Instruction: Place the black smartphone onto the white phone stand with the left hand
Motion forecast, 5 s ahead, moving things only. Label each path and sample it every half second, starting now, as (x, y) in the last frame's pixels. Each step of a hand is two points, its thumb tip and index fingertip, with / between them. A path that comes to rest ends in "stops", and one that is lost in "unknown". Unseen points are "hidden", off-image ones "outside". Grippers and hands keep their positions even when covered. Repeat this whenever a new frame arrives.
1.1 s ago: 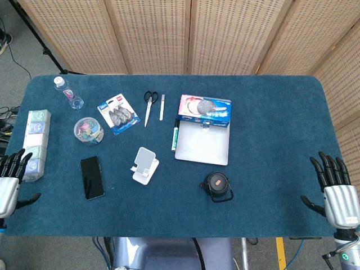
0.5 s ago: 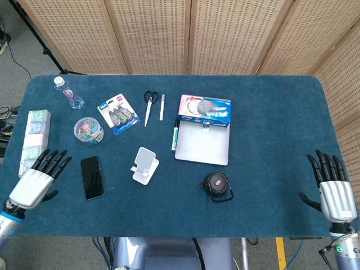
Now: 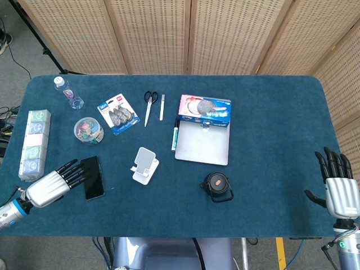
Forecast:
black smartphone: (92, 178) (92, 178) (92, 178) (92, 178) (91, 179) (91, 176) (101, 157) (124, 143) (141, 145) (145, 148) (145, 150)
left robot hand: (67, 192)/(86, 178) (78, 186)/(96, 177) (83, 182)/(102, 172) (85, 181)/(106, 175) (84, 182)/(104, 177) (83, 178)/(103, 174) (95, 163)/(113, 162) (118, 153)/(136, 155) (135, 155)/(152, 159) (139, 157)/(156, 162) (140, 159)/(156, 164)
right robot hand: (305, 191)/(316, 152) (305, 191)/(315, 152) (306, 190)/(317, 151) (307, 190)/(319, 151) (306, 190)/(318, 151) (306, 191)/(318, 151) (307, 191)/(320, 151) (311, 189)/(325, 150) (315, 187)/(331, 148) stops

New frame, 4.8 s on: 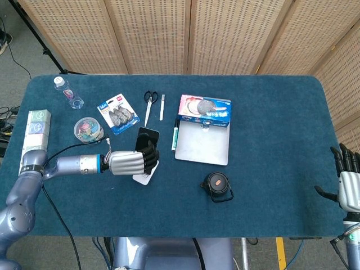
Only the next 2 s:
left robot hand: (139, 159)/(156, 164) (140, 159)/(157, 164) (138, 159)/(157, 164) (122, 159)/(143, 155) (112, 160)/(135, 150)

